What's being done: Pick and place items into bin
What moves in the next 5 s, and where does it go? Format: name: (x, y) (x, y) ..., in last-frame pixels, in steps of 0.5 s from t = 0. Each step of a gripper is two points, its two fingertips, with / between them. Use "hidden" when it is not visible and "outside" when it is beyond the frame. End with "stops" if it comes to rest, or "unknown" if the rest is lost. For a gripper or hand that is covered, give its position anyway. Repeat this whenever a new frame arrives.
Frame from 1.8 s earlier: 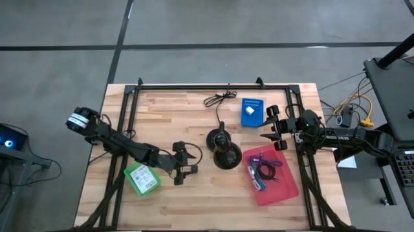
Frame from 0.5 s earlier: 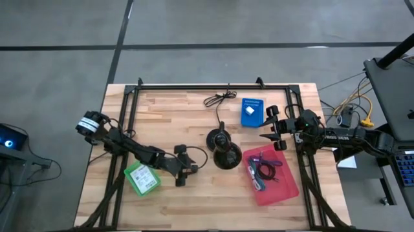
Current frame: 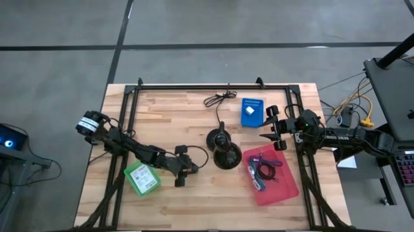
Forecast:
black power adapter: (194, 169) (193, 171) (196, 173) (204, 173) (212, 174) (215, 173) (216, 172) (216, 169) stops
robot's left gripper: (195, 166)/(195, 172) (194, 167)/(193, 173) (197, 169)/(195, 175) (203, 167)/(201, 174) (212, 171)/(211, 178) (215, 168)/(215, 176) (215, 168)/(215, 175) (215, 165)/(215, 172) (215, 164)/(215, 171) stops
robot's right gripper: (258, 134)/(257, 127) (258, 134)/(257, 128) (259, 137)/(257, 130) (261, 148)/(259, 141) (261, 163)/(260, 157) (252, 171)/(252, 164) (225, 168)/(224, 162) (220, 172)/(220, 167) (222, 170)/(223, 165) (223, 180)/(224, 174) (221, 174)/(223, 169)

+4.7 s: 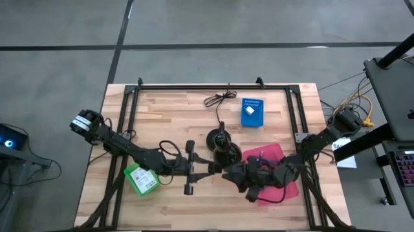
black power adapter: (215, 168) (213, 167) (212, 166) (210, 164) (210, 164) (210, 162) (212, 154) (222, 133) (237, 103) (246, 93) (250, 97)
robot's left gripper: (214, 163)/(214, 171) (211, 161)/(211, 169) (209, 160)/(209, 168) (209, 159)/(208, 167) (210, 158)/(209, 166) (210, 158)/(209, 166) (212, 155)/(211, 169) (212, 153)/(212, 168) (211, 155)/(212, 170) (209, 155)/(210, 170) (208, 153)/(210, 168)
robot's right gripper: (221, 176)/(223, 170) (219, 173)/(222, 168) (215, 172)/(217, 168) (211, 167)/(214, 162) (211, 166)/(213, 161) (210, 166)/(212, 163) (211, 163)/(212, 160) (220, 139)/(223, 135) (235, 111)/(237, 104) (246, 92)/(248, 87) (249, 98)/(251, 93)

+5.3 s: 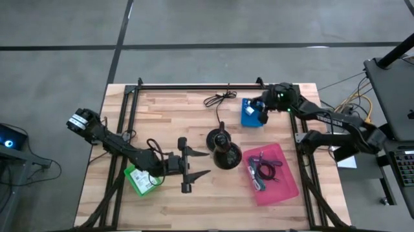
black power adapter: (252, 103) (254, 109) (255, 115) stops
robot's left gripper: (208, 153)/(210, 168) (208, 154)/(210, 168) (209, 154)/(210, 168) (208, 151)/(210, 165) (207, 149)/(211, 163) (207, 147)/(210, 160) (207, 148)/(210, 161) (205, 146)/(210, 159) (204, 150)/(206, 162) (184, 145)/(184, 146) (167, 129)/(167, 129)
robot's right gripper: (250, 104)/(252, 100) (254, 107)/(257, 103) (254, 108)/(257, 102) (246, 112)/(247, 106) (248, 128)/(247, 123) (256, 133)/(256, 130) (256, 141)/(256, 141) (262, 140)/(262, 140) stops

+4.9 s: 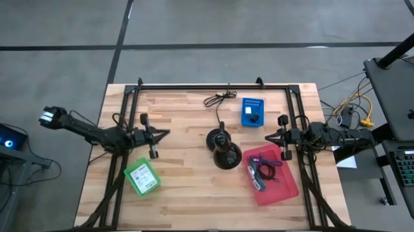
robot's left gripper: (169, 131)/(169, 132) (164, 140)/(164, 140) (163, 132)/(163, 132) (163, 138)/(163, 138) (163, 138)/(163, 138) (164, 139)/(164, 139) (166, 140)/(166, 140) (161, 136)/(161, 136) stops

